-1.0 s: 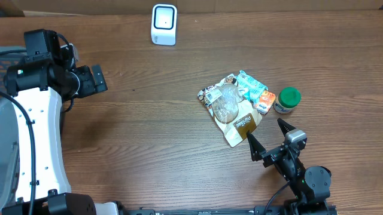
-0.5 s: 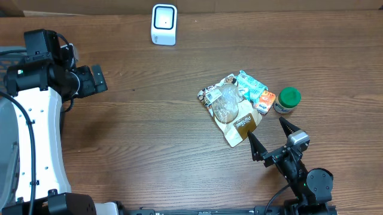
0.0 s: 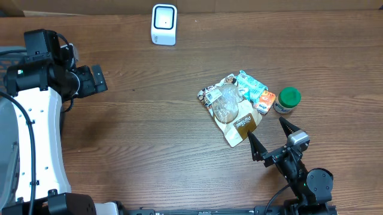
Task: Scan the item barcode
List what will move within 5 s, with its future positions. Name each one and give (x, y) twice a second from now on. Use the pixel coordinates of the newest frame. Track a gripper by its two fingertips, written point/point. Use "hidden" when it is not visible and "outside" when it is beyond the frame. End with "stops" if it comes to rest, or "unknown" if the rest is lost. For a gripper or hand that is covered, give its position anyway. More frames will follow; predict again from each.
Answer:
robot's left gripper: (72, 92)/(104, 82) (72, 92)/(104, 82) (75, 90)/(108, 81) (93, 134)/(128, 130) (86, 130)/(121, 125) (91, 117)/(125, 116) (96, 125)/(130, 125) stops

